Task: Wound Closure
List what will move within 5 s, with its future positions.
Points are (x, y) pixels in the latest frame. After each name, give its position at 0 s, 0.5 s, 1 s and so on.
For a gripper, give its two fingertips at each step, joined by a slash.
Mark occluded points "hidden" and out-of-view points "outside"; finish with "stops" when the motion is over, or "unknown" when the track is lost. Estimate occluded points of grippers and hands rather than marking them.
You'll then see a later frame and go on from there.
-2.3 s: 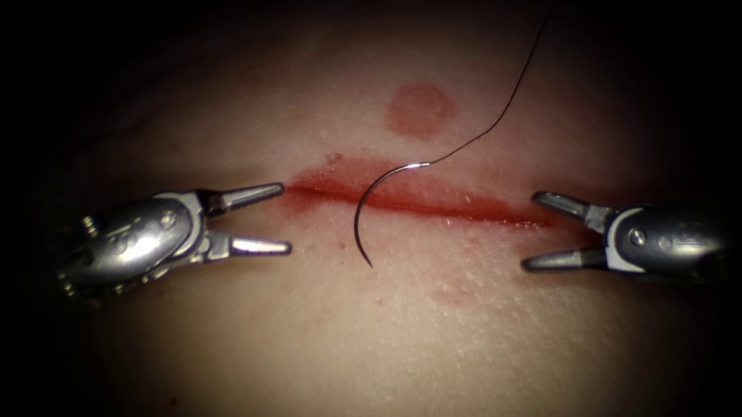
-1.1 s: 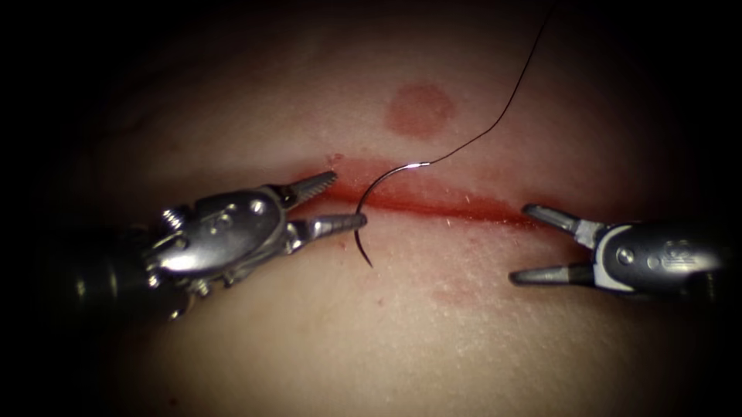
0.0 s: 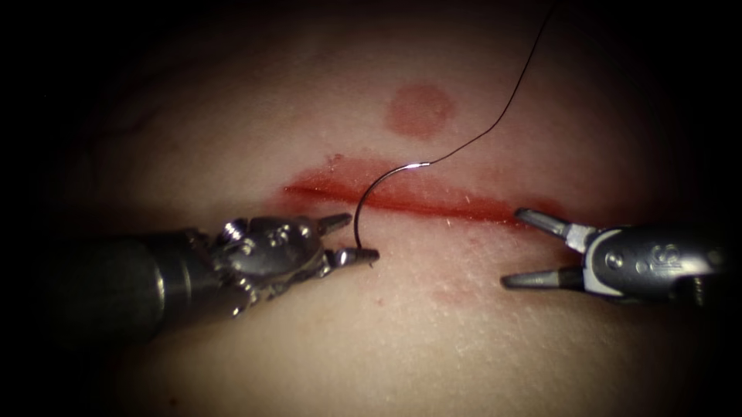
curved suture needle: (376, 202) (376, 202) (376, 202) (376, 202) (376, 202) (376, 202) (373, 203) (366, 204) (343, 185) (339, 187) (346, 197)
black suture thread: (509, 96) (509, 96) (509, 96) (509, 96) (509, 96) (509, 96) (503, 92) (483, 87) (413, 63) (390, 61) (387, 64)
left gripper: (351, 218)/(378, 255) (352, 213)/(369, 256) (352, 209)/(361, 258) (359, 216)/(358, 260) (366, 225)/(355, 262) (372, 234)/(352, 264) (374, 244)/(353, 273) (375, 254)/(366, 274) (370, 237)/(365, 248) (372, 246)/(367, 258) (375, 263)/(371, 278)
right gripper: (515, 214)/(502, 281) (514, 215)/(501, 282) (514, 215)/(500, 283) (513, 216)/(499, 283) (512, 217)/(498, 284) (511, 218)/(497, 285) (510, 219)/(496, 286) (507, 219)/(492, 287) (506, 219)/(492, 287) (506, 208)/(492, 277) (500, 180)/(484, 245)

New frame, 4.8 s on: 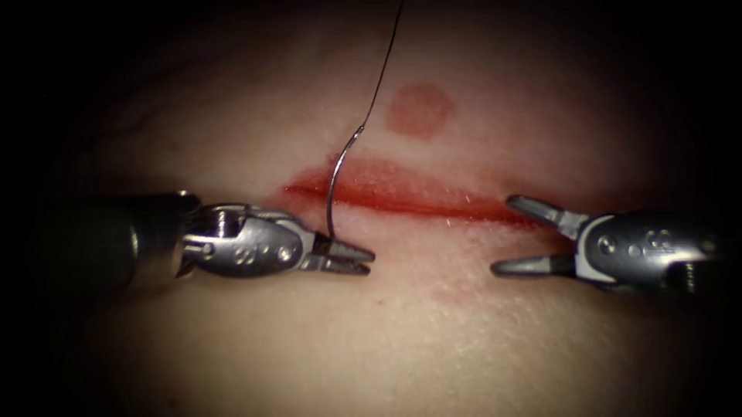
curved suture needle: (341, 192) (350, 201) (369, 205) (395, 211) (398, 220) (401, 225) (408, 226) (414, 225) (417, 223) (415, 213) (410, 199)
black suture thread: (385, 63) (386, 64) (404, 64) (442, 68) (451, 71) (457, 73) (466, 73) (474, 72) (478, 70) (474, 66) (466, 59)
left gripper: (374, 256)/(370, 270) (371, 270)/(367, 286) (377, 278)/(374, 296) (398, 288)/(394, 306) (400, 295)/(395, 313) (401, 300)/(396, 317) (407, 300)/(402, 318) (412, 302)/(406, 319) (413, 305)/(407, 322) (390, 298)/(381, 328) (351, 286)/(339, 336)
right gripper: (507, 200)/(492, 269) (486, 163)/(472, 222) (455, 157)/(445, 206) (428, 166)/(416, 207) (422, 166)/(410, 204) (422, 169)/(410, 204) (416, 173)/(406, 206) (409, 177)/(399, 209) (401, 183)/(392, 215) (398, 174)/(390, 201) (398, 154)/(392, 174)

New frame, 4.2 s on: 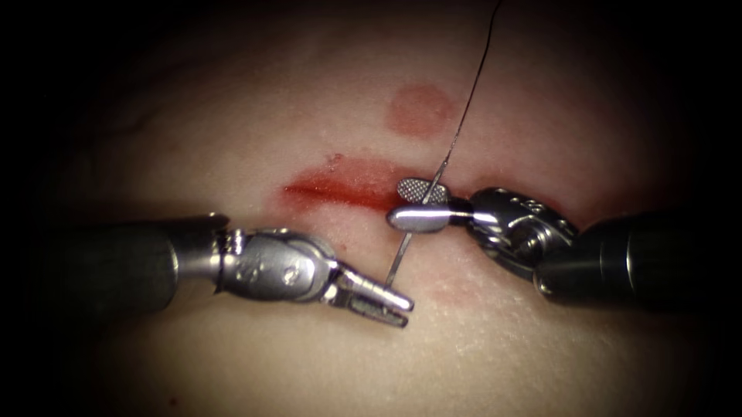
curved suture needle: (417, 221) (413, 208) (408, 194) (399, 170) (368, 137) (338, 119) (331, 118) (321, 125) (310, 129) stops
black suture thread: (479, 70) (471, 63) (462, 56) (442, 45) (367, 37) (287, 40) (260, 56) (226, 79) (199, 92) (188, 97) (188, 98)
left gripper: (413, 306)/(407, 323) (374, 293)/(364, 331) (336, 281)/(322, 340) (290, 263)/(274, 338) (281, 239)/(272, 299) (305, 223)/(305, 263) (309, 230)/(312, 263) (308, 235)/(312, 266) (308, 205)/(314, 232) (311, 214)/(317, 236) (311, 231)/(318, 251)
right gripper: (398, 186)/(388, 218) (398, 166)/(390, 190) (398, 146)/(392, 163) (392, 117)/(388, 128) (355, 83)/(352, 96) (316, 66)/(313, 80) (305, 69)/(303, 84) (290, 82)/(289, 98) (273, 90)/(274, 105) stops

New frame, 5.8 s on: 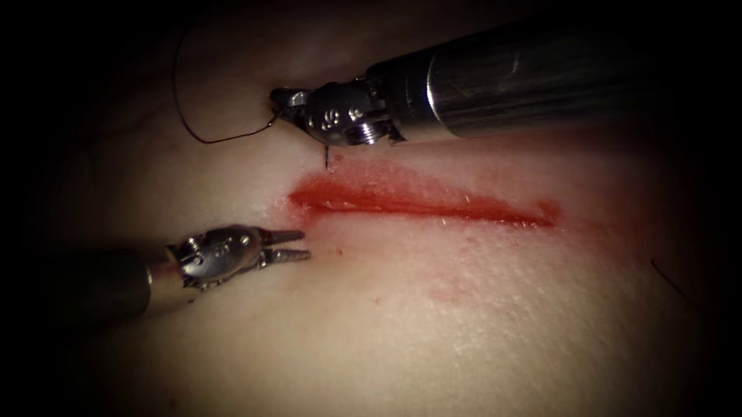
curved suture needle: (311, 136) (313, 140) (315, 144) (317, 147) (318, 151) (319, 154) (307, 173) (304, 190) (315, 197) (318, 177) (317, 166)
black suture thread: (187, 102) (189, 107) (191, 109) (192, 113) (191, 116) (189, 118) (172, 127) (173, 134) (189, 129) (198, 110) (199, 102)
right gripper: (272, 95)/(275, 109) (275, 98)/(277, 112) (278, 101)/(281, 115) (280, 106)/(282, 119) (282, 110)/(284, 123) (284, 114)/(285, 126) (271, 134)/(273, 148) (269, 153)/(272, 167) (283, 163)/(284, 177) (287, 141)/(288, 155) (285, 126)/(285, 140)

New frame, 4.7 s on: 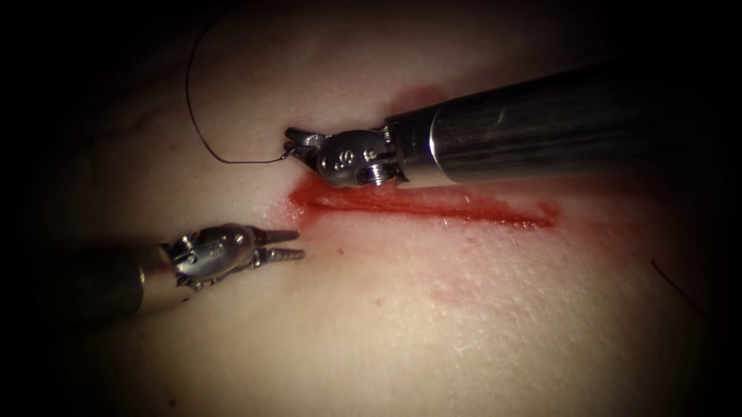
curved suture needle: (318, 170) (317, 163) (315, 156) (319, 153) (321, 149) (322, 149) (322, 154) (321, 163) (320, 170) (328, 182) (338, 196)
black suture thread: (198, 103) (200, 101) (202, 100) (220, 87) (238, 74) (250, 63) (268, 54) (278, 56) (298, 55) (305, 54) (320, 55)
right gripper: (286, 132)/(286, 146) (284, 122)/(283, 136) (282, 111)/(281, 126) (289, 101)/(286, 116) (295, 93)/(290, 107) (297, 93)/(292, 107) (301, 98)/(296, 111) (300, 112)/(293, 124) (299, 121)/(294, 131) (296, 139)/(292, 147) (305, 155)/(302, 163)

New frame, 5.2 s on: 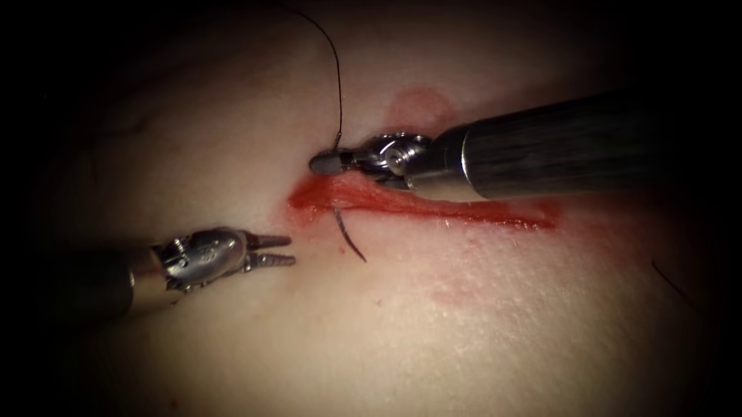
curved suture needle: (342, 200) (334, 199) (334, 191) (336, 194) (338, 198) (336, 206) (330, 214) (324, 223) (314, 189) (309, 112) (305, 41)
black suture thread: (332, 56) (288, 75) (313, 50) (316, 51) (333, 55) (329, 64) (305, 77) (281, 89) (292, 97) (320, 94) (334, 83)
left gripper: (291, 241)/(296, 261) (294, 237)/(298, 257) (334, 221)/(336, 253) (350, 216)/(349, 253) (359, 216)/(357, 248) (354, 226)/(352, 251) (343, 242)/(341, 262) (331, 259)/(330, 272) (322, 225)/(321, 240) (320, 149)/(320, 166) (319, 80)/(319, 98)
right gripper: (313, 159)/(310, 167) (307, 164)/(303, 174) (350, 134)/(329, 156) (411, 143)/(390, 165) (419, 148)/(398, 170) (408, 148)/(387, 170) (408, 148)/(388, 170) (408, 148)/(388, 170) (405, 148)/(386, 171) (404, 149)/(385, 174) (402, 152)/(385, 178)

